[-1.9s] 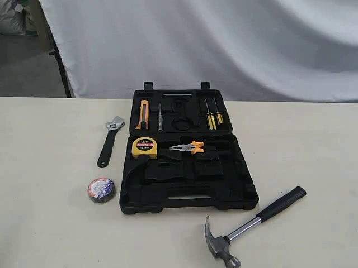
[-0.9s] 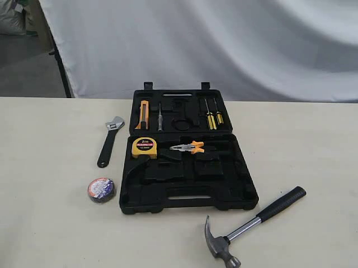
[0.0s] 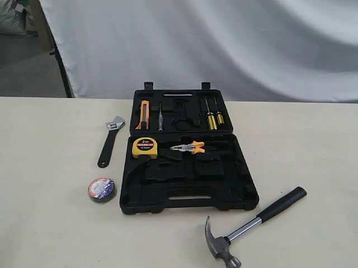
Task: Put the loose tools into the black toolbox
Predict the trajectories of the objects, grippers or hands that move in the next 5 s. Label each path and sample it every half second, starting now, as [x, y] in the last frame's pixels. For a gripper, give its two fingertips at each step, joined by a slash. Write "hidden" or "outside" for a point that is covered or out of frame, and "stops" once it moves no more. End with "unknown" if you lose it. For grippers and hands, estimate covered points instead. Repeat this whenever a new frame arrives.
roll of electrical tape: [102, 190] [102, 190] [102, 190] [102, 190] [102, 190] [102, 190] [102, 190] hidden hidden hidden [189, 113]
robot's right gripper: outside [326, 154]/[326, 154] [192, 138]/[192, 138] [96, 151]/[96, 151] [126, 155]/[126, 155] [98, 173]/[108, 163] [83, 189]/[113, 160] [83, 203]/[110, 174] [84, 176]/[105, 154] [167, 114]/[186, 104] [185, 120]/[205, 118]

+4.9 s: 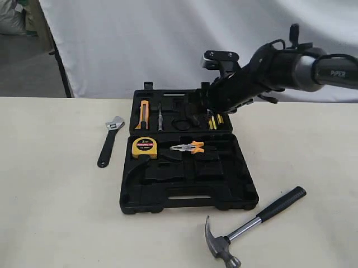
roll of electrical tape: [194, 109] [180, 120] hidden hidden hidden [181, 122] stops
robot's right gripper: [189, 113]/[208, 112] [169, 120]/[189, 115] [175, 121]/[194, 116] [169, 122]/[188, 117] [168, 111]/[191, 105] [180, 108]/[202, 103] [183, 119]/[203, 114] [194, 112]/[194, 112] [184, 108]/[184, 108] [187, 119]/[187, 119] [181, 108]/[181, 108]

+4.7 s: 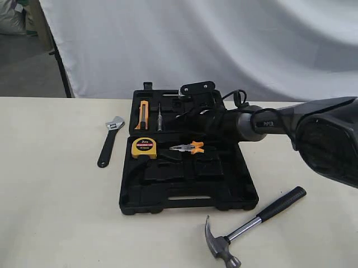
robot's right gripper: [188, 118]/[188, 118] [186, 89]/[186, 89] [181, 118]/[181, 118] [179, 122]/[179, 122] [182, 133]/[182, 133] [148, 129]/[148, 129] [95, 135]/[95, 135] [72, 141]/[97, 130] [93, 123]/[115, 111] [133, 94]/[141, 89] [107, 99]/[107, 99]

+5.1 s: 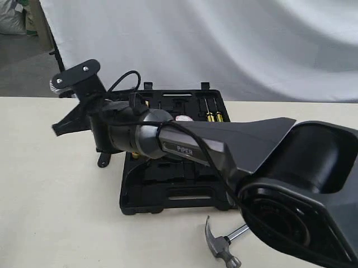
robot's right gripper: [85, 104]/[85, 104] [149, 92]/[149, 92] [171, 106]/[171, 106] [110, 118]/[110, 118] [91, 124]/[91, 124] [77, 143]/[77, 143] [57, 168]/[57, 168] [87, 140]/[87, 140] [102, 127]/[103, 127] [82, 148]/[112, 139] [81, 161]/[109, 149]

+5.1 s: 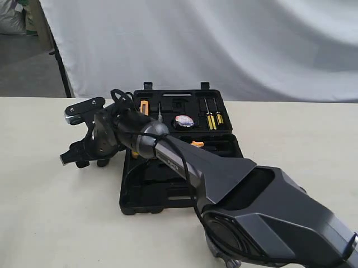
black-handled adjustable wrench: [110, 141] [102, 148] [94, 155] [93, 161] [93, 180] [91, 184] [88, 186] [86, 189] [86, 189] [86, 189] [89, 199]
robot's right gripper: [80, 162]/[109, 149] [86, 167]/[99, 162] [75, 150]/[75, 150] [83, 169]/[83, 169] [72, 194]/[72, 194] [80, 184]/[80, 184] [86, 189]/[86, 189] [64, 180]/[64, 180] [77, 173]/[104, 158] [77, 177]/[102, 163] [71, 195]/[83, 189]

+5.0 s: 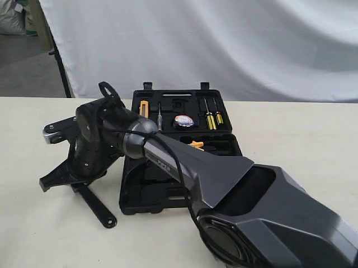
black-handled adjustable wrench: [89, 199] [88, 212] [92, 228] [111, 258] [116, 264] [117, 265] [118, 266] [118, 267] hidden hidden hidden
robot's right gripper: [71, 195]/[83, 189] [70, 202]/[82, 196] [41, 234]/[53, 224] [118, 264]/[118, 263] [110, 241]/[110, 241] [67, 254]/[103, 219] [71, 258]/[97, 232] outside/[96, 249] outside outside/[102, 267] outside/[95, 264]

